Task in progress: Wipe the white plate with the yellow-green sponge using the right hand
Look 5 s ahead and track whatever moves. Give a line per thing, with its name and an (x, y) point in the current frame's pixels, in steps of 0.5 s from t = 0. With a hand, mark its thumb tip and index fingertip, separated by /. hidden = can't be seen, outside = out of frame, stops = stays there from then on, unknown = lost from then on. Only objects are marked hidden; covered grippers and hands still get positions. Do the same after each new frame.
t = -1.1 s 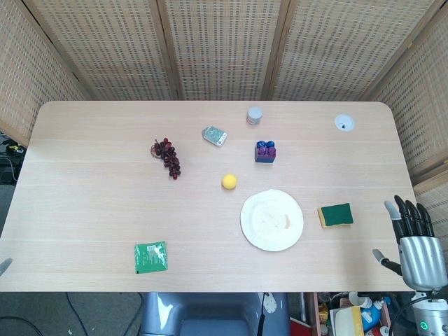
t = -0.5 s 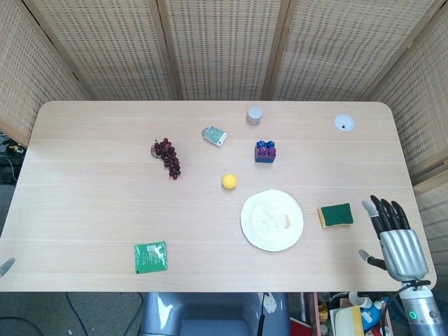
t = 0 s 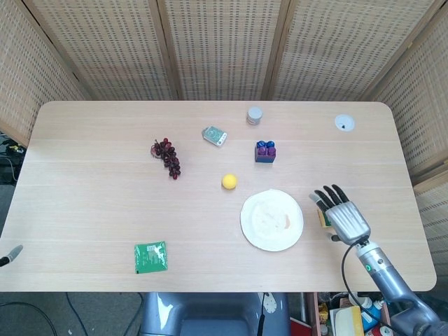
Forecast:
yellow-green sponge: (335, 215) (335, 215) (333, 213) (330, 211) (298, 218) (279, 221) (279, 224) (278, 226) (277, 223) (277, 220) (279, 225)
left robot hand: (22, 246)/(0, 196) (26, 241)/(0, 192) (28, 241)/(2, 191) (31, 242)/(6, 191) stops
right robot hand: (328, 235)/(311, 195) (329, 232)/(314, 198) (331, 229)/(318, 199) (328, 223)/(318, 199) (296, 229)/(288, 205) (276, 233)/(269, 209) (274, 235)/(269, 212) (271, 236)/(267, 214) (271, 233)/(267, 211) (272, 230)/(268, 208) (274, 235)/(270, 213)

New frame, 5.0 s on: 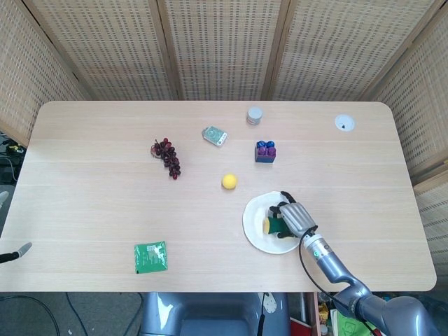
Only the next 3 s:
yellow-green sponge: (279, 225) (271, 218) (278, 221) (277, 218) (287, 199) (305, 195) (307, 195)
right robot hand: (274, 235)/(270, 213) (265, 228)/(261, 207) (272, 230)/(270, 209) (270, 226)/(268, 207) (281, 208)/(278, 186) (302, 208)/(297, 170) (305, 209)/(299, 162)

